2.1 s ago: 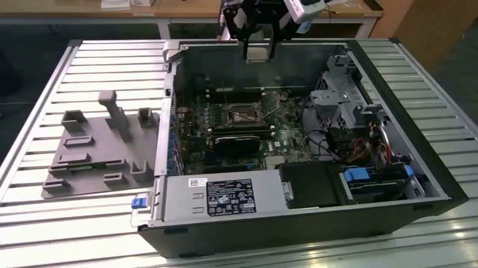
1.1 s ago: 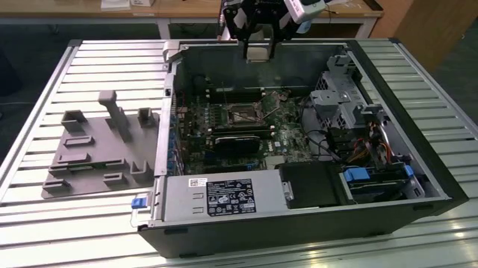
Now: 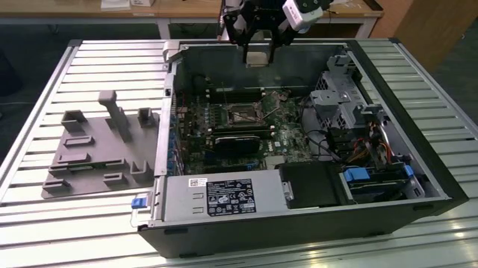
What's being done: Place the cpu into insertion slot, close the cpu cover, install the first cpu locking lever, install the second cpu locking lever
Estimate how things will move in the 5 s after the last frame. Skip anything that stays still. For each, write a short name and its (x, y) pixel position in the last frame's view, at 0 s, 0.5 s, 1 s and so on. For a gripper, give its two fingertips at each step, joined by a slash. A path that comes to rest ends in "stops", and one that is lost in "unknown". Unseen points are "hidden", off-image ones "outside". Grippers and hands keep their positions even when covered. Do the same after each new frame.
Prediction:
silver square CPU: (257, 59) (256, 63) (255, 66) (254, 70) (253, 74) (252, 77) (251, 80) (250, 84) (248, 87) (248, 90) (248, 91)
gripper: (267, 68)/(246, 68) (266, 71)/(245, 71) (265, 74)/(245, 74) (264, 77)/(244, 77) (262, 81)/(243, 81) (261, 84)/(242, 84) (260, 87)/(241, 87) (259, 90)/(240, 90) (258, 93)/(239, 93) (257, 95)/(239, 94) (258, 97)/(239, 95)

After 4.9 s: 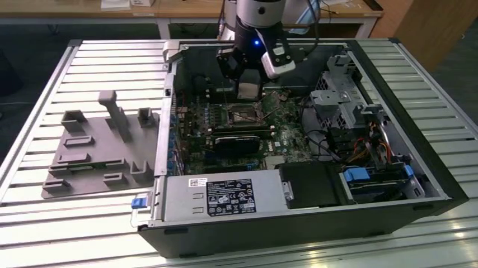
gripper: (258, 97)/(239, 95) (258, 99)/(240, 96) (259, 100)/(240, 96) (259, 101)/(241, 96) (259, 102)/(242, 95) (259, 103)/(243, 95) (260, 104)/(244, 95) (260, 105)/(245, 95) stops

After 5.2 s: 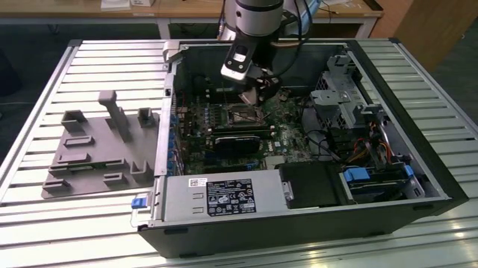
silver square CPU: (249, 97) (249, 98) (249, 99) (249, 100) (249, 102) (249, 103) (249, 104) (249, 105) stops
gripper: (259, 108)/(249, 96) (259, 110)/(250, 97) (258, 111)/(251, 98) (258, 113)/(251, 100) (257, 115)/(252, 101) (256, 116)/(253, 102) (256, 117)/(253, 103) (254, 118)/(252, 104) stops

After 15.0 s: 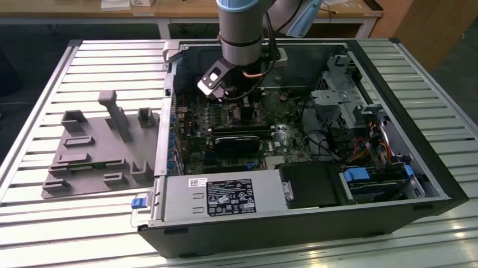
gripper: (245, 125)/(243, 110) (245, 124)/(243, 108) (246, 121)/(243, 106) (246, 120)/(243, 105) (246, 120)/(243, 105) (245, 118)/(244, 109) (245, 115)/(244, 112) (244, 113)/(244, 113) (244, 113)/(244, 113) (245, 111)/(245, 111) (245, 108)/(245, 108)

